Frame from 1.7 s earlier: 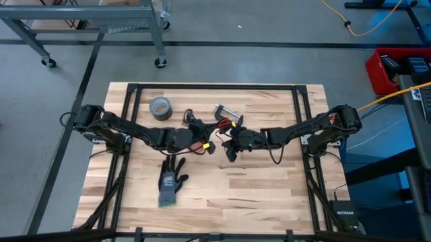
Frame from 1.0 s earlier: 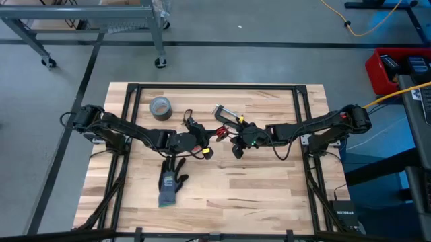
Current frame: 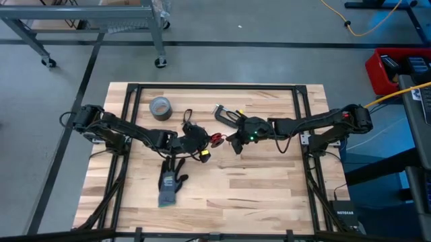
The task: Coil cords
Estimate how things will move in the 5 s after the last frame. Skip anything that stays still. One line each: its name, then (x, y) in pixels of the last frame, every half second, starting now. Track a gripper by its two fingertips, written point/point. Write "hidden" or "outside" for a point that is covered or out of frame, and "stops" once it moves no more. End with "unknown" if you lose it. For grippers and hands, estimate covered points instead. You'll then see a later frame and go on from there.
spool of red wire: (217, 140) (219, 138) (221, 136) (222, 134) (224, 133) (224, 132) (224, 131) (223, 134) (223, 138) (222, 142) (209, 134)
robot's left gripper: (212, 137)/(212, 137) (213, 138)/(213, 138) (217, 135)/(217, 135) (220, 134)/(220, 134) (220, 133)/(220, 133) (220, 130)/(220, 130) (220, 129)/(220, 129) (220, 129)/(220, 129) (220, 127)/(220, 127) (220, 137)/(220, 137) (208, 132)/(208, 132)
robot's right gripper: (227, 139)/(227, 139) (223, 140)/(223, 140) (221, 136)/(221, 135) (220, 134)/(220, 133) (219, 136)/(219, 134) (217, 141)/(218, 139) (218, 145)/(219, 143) (218, 149)/(219, 146) (221, 155)/(222, 153) (233, 156)/(234, 153) (253, 141)/(255, 138)

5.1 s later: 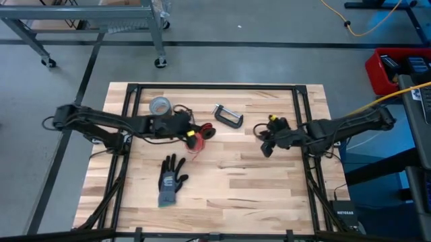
spool of red wire: (207, 132) (191, 134) (189, 141) (200, 147) (214, 154) (223, 160) (221, 162) (214, 166) (211, 167) stops
robot's left gripper: (204, 129)/(204, 129) (186, 130)/(186, 130) (184, 139)/(184, 139) (191, 141)/(191, 141) (210, 149)/(210, 149) (219, 157)/(219, 157) (219, 156)/(219, 157) (219, 152)/(219, 153) (219, 137)/(219, 137) (196, 121)/(196, 121) (164, 119)/(164, 119)
robot's right gripper: (257, 137)/(259, 134) (265, 137)/(267, 135) (259, 148)/(259, 145) (259, 148)/(259, 145) (258, 149)/(258, 146) (257, 150)/(258, 147) (257, 150)/(258, 147) (257, 150)/(257, 147) (257, 151)/(257, 148) (259, 151)/(259, 148) (269, 143)/(268, 140)

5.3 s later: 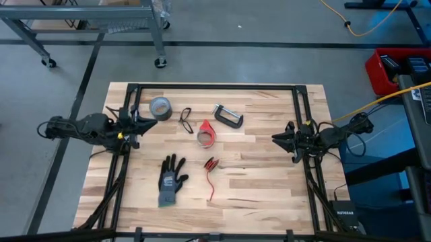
robot's left gripper: (158, 121)/(158, 121) (160, 124)/(160, 125) (163, 127)/(163, 127) (164, 127)/(164, 128) (163, 127)/(164, 128) (164, 127)/(164, 128) (166, 130)/(166, 131) stops
robot's right gripper: (272, 141)/(272, 138) (276, 136)/(276, 132) (283, 132)/(283, 128) (274, 138)/(274, 135) (270, 140)/(271, 135) (269, 138)/(269, 134) (266, 139)/(266, 135) (266, 133)/(266, 129) stops

